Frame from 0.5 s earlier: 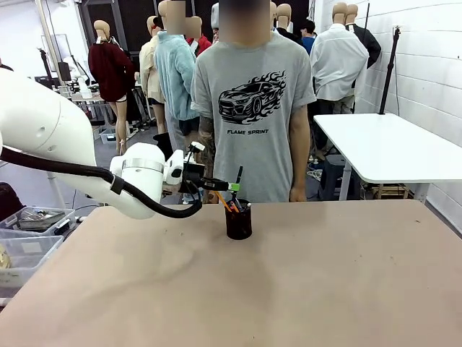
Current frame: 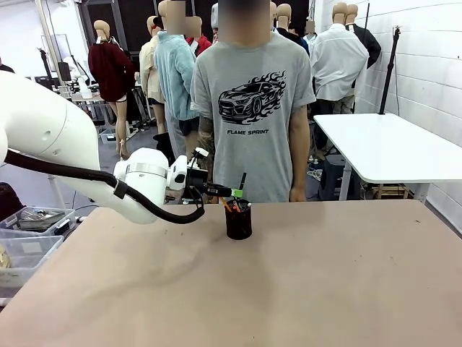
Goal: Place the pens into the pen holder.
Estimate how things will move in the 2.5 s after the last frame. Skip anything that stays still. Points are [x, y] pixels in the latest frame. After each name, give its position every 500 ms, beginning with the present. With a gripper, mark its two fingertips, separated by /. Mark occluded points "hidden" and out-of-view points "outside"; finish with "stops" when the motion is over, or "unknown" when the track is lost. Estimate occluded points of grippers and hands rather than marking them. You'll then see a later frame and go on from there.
black pen: [239, 194] [240, 203] [241, 208] stops
robot's left gripper: [241, 193]/[240, 193] [241, 193]/[236, 192] [230, 172]/[224, 169] [185, 158]/[179, 156] [106, 188]/[93, 186] [69, 207]/[44, 204]

